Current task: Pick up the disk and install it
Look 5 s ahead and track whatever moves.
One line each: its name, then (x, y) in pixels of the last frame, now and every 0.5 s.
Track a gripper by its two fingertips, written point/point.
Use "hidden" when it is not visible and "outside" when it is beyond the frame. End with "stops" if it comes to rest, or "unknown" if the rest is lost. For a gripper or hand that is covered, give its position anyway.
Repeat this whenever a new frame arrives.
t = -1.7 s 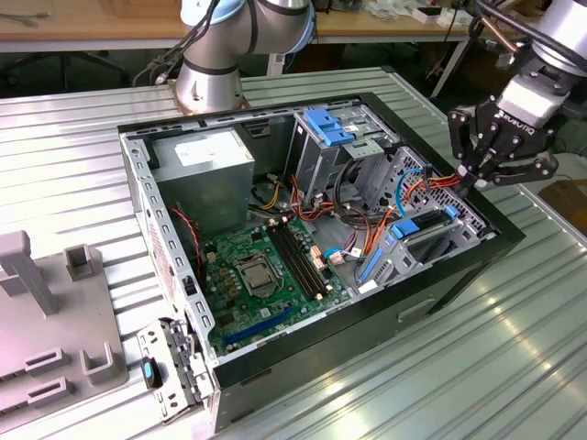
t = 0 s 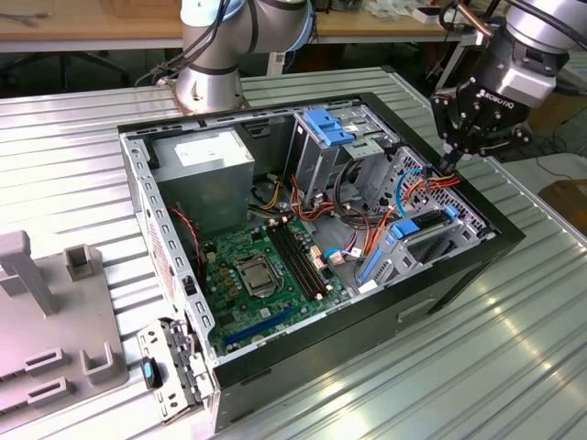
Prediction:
gripper: (449, 163)/(449, 163) (445, 163)/(451, 165) (447, 162)/(453, 164) (447, 160)/(462, 164) (447, 161)/(462, 164) (447, 161)/(462, 164) (447, 162)/(462, 164) (449, 163)/(463, 165) (451, 167)/(465, 167) stops

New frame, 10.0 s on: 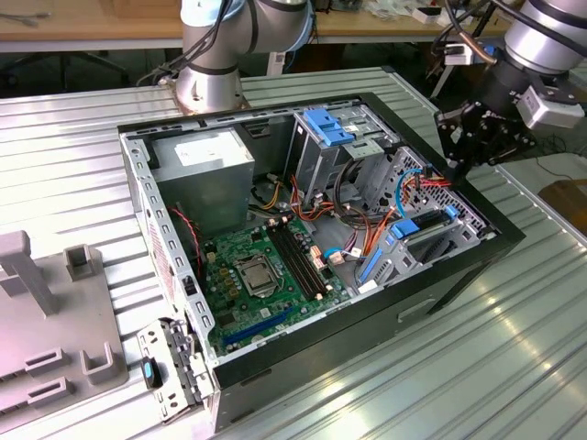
black SATA power connector with coloured wires: (453, 181) (453, 182) (453, 183) (452, 184) (450, 185) (448, 185) (446, 186) (444, 187) (442, 188) (440, 190) (437, 192)
gripper: (452, 174)/(457, 175) (452, 175)/(457, 176) (453, 176)/(457, 177) (453, 177)/(458, 178) (452, 177)/(457, 179) (449, 178)/(454, 180) (447, 179)/(452, 181) (447, 180)/(451, 182) (447, 180)/(451, 183) (443, 182)/(447, 185) (441, 183)/(445, 186)

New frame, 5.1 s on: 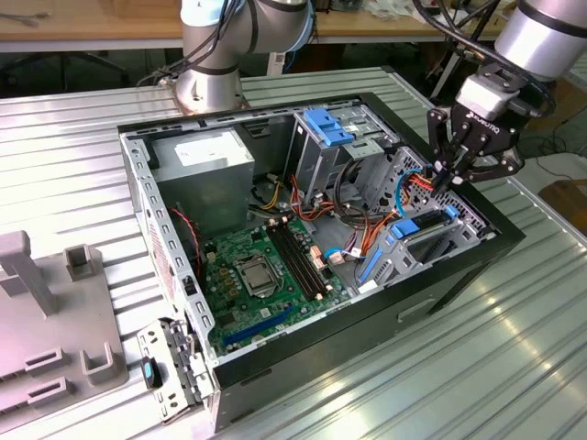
black SATA power connector with coloured wires: (437, 192) (434, 193) (432, 196) (430, 199) (430, 200) (432, 201) stops
gripper: (441, 183)/(445, 186) (441, 184)/(444, 187) (440, 186)/(444, 189) (437, 190)/(441, 193) (437, 193)/(441, 196) (439, 194)/(443, 198) stops

